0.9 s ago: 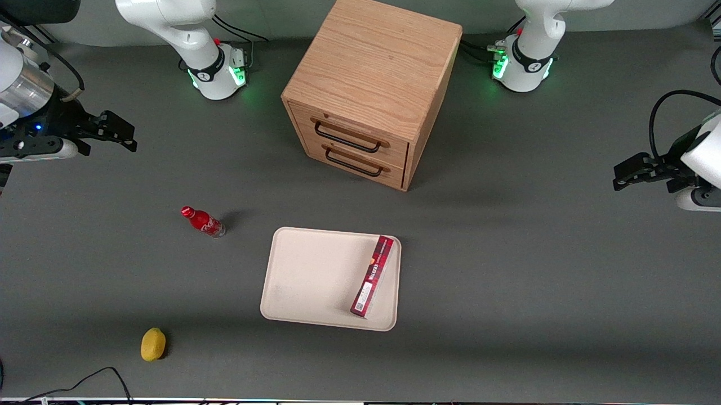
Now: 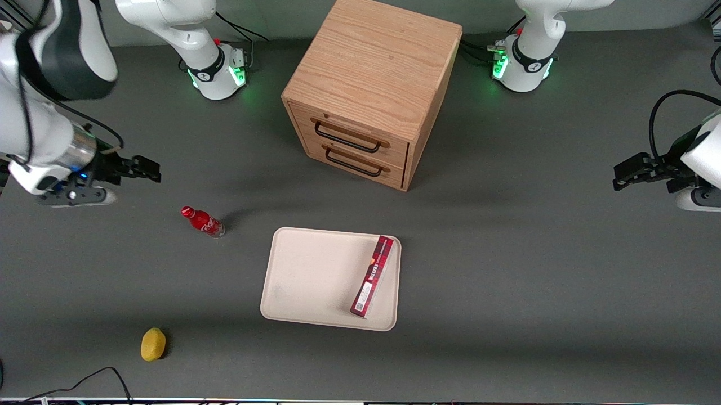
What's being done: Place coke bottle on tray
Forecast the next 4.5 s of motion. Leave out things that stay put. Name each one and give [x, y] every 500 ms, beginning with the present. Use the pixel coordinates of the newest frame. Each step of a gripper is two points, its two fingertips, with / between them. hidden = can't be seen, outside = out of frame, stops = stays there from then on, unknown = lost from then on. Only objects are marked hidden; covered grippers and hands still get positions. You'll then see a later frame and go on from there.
red coke bottle: [204, 222] [204, 222] [204, 222] [203, 220] [161, 199] [135, 193] [209, 240] [282, 286] stops
gripper: [123, 182]/[160, 180] [169, 207]/[201, 204] [180, 213]/[208, 210] [189, 213]/[200, 211] [136, 186]/[149, 185] [105, 182]/[119, 181] [231, 245]/[244, 247] [270, 277]/[281, 279] [265, 281]/[280, 284] [220, 256]/[257, 261]

